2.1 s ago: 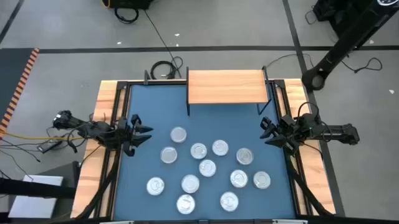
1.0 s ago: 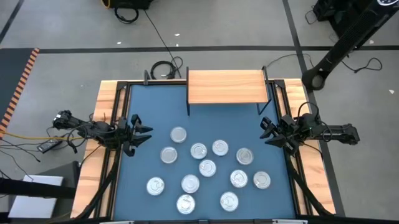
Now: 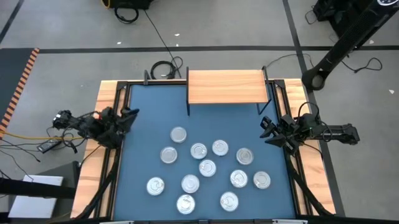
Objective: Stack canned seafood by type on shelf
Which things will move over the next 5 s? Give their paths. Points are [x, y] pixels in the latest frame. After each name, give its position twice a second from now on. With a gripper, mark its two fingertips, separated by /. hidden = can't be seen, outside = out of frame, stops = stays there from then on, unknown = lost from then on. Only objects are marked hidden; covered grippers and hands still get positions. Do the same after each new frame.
robot's left gripper: [139, 110]/[136, 115] [138, 103]/[135, 106] [162, 119]/[164, 119] [160, 128]/[164, 125] [166, 131]/[167, 130] [165, 130]/[166, 130] [170, 130]/[170, 130] [174, 133]/[174, 133] stops
robot's right gripper: [265, 139]/[260, 135] [291, 116]/[285, 111] [272, 112]/[268, 109] [246, 119]/[244, 117] [227, 120]/[227, 118] [212, 125]/[213, 124] [205, 129]/[206, 127] stops

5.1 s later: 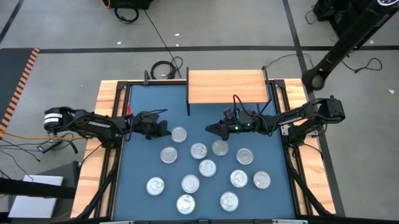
silver seafood can: [179, 134] [183, 135] [183, 135] [183, 135] [183, 135] [183, 135] [183, 135] [180, 127] [175, 115] stops
robot's left gripper: [171, 134]/[171, 134] [174, 136]/[174, 136] [173, 136]/[173, 136] [173, 136]/[173, 136] [173, 136]/[173, 136] [173, 136]/[173, 136] [173, 135]/[173, 135] [169, 135]/[169, 135] [167, 131]/[167, 131] [169, 113]/[169, 113] [168, 115]/[168, 115]
robot's right gripper: [206, 129]/[206, 127] [208, 132]/[210, 131] [208, 131]/[210, 129] [208, 131]/[210, 129] [209, 129]/[213, 128] [207, 130]/[210, 128] [198, 136]/[201, 134] stops

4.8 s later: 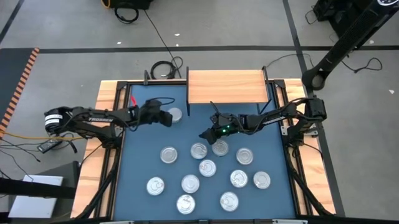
silver seafood can: [175, 115] [175, 115] [176, 118] [179, 126] [181, 130] [182, 130] [179, 129] stops
robot's left gripper: [170, 114]/[170, 114] [168, 114]/[168, 114] [171, 120]/[171, 120] [170, 136]/[170, 136] stops
robot's right gripper: [199, 136]/[202, 134] [199, 136]/[202, 134] [199, 136]/[203, 134] [199, 137]/[202, 134] [192, 133]/[193, 125] [191, 134]/[194, 124] [181, 136]/[184, 125] [179, 131]/[183, 120] [179, 131]/[182, 120] [179, 135]/[182, 125] [181, 133]/[183, 127]

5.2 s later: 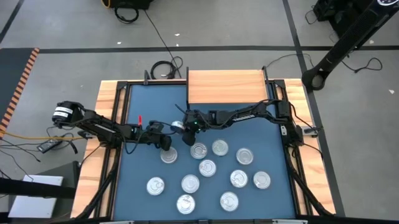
silver seafood can: [178, 127] [177, 128] [190, 113] [207, 98] [204, 96] [204, 93] [203, 93] stops
robot's right gripper: [181, 132]/[183, 128] [180, 131]/[182, 128] [189, 120]/[192, 118] [209, 102]/[210, 104] [205, 99]/[206, 102] [205, 95]/[206, 98] [203, 93]/[205, 97] [200, 97]/[202, 101] [198, 101]/[200, 105] stops

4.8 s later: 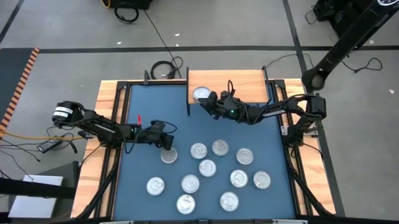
robot's left gripper: [174, 137]/[174, 137] [174, 137]/[174, 137] [174, 138]/[174, 138] [174, 139]/[175, 140] [180, 142]/[181, 142] [187, 137]/[187, 137] [196, 131]/[197, 131] [220, 138]/[221, 138] [233, 140]/[233, 140] [227, 134]/[227, 134] [221, 142]/[221, 142]
robot's right gripper: [198, 99]/[200, 103] [197, 102]/[199, 106] [196, 100]/[198, 104] [193, 114]/[194, 117] [209, 149]/[210, 148] [238, 149]/[241, 148] [246, 155]/[249, 153] [251, 156]/[254, 154] [256, 154]/[259, 152] stops

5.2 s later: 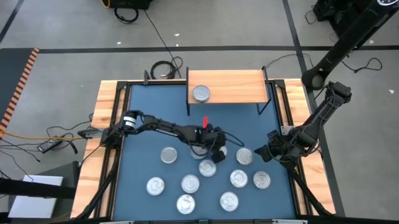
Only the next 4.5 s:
silver seafood can: [219, 151] [216, 166] [211, 167] stops
silver seafood can: [207, 168] [202, 177] [200, 182] stops
silver seafood can: [190, 184] [186, 185] [182, 186] stops
silver seafood can: [244, 156] [244, 156] [244, 156] [244, 156] [244, 156] [244, 156] [244, 156] [239, 155] [229, 152] [223, 151]
robot's left gripper: [220, 146]/[220, 146] [214, 160]/[214, 160] [216, 159]/[216, 159] [234, 161]/[234, 161] [231, 149]/[231, 149] [236, 144]/[236, 144] [228, 143]/[228, 143] [216, 138]/[216, 138] [212, 139]/[212, 139] [203, 135]/[203, 135]
robot's right gripper: [255, 152]/[258, 150] [255, 152]/[258, 150] [251, 151]/[253, 151] [253, 154]/[255, 154] [254, 158]/[255, 158] [257, 158]/[259, 157] [261, 158]/[261, 158] [253, 160]/[253, 160] [236, 151]/[236, 151] [234, 143]/[234, 143]

